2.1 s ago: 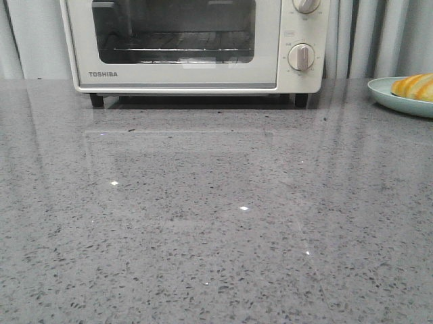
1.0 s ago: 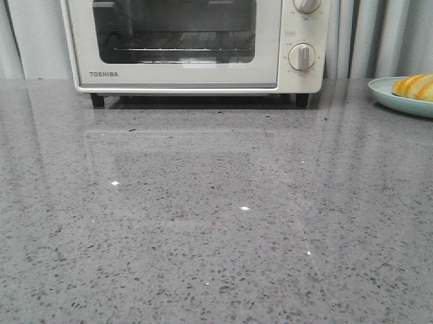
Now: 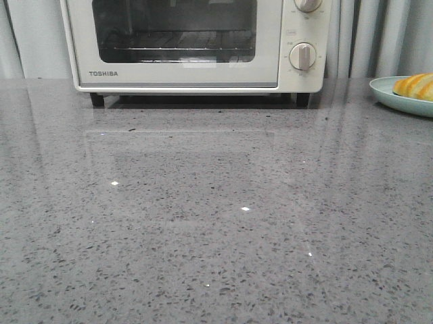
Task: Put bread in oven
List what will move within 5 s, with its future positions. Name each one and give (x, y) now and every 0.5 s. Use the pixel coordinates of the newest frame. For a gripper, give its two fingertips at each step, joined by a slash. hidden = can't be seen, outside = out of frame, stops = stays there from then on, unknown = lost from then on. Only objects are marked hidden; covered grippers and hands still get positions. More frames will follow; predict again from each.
toaster oven door with glass window: (175, 34) (175, 34) (175, 34) (175, 34) (173, 36) (168, 106) stops
golden croissant: (425, 88) (425, 88) (425, 88) (425, 88) (425, 88) (425, 88) (425, 88) (425, 88) (427, 71) (430, 43) hidden
left gripper: outside outside outside outside outside (154, 145)/(161, 103) (146, 132)/(151, 88) outside outside outside outside

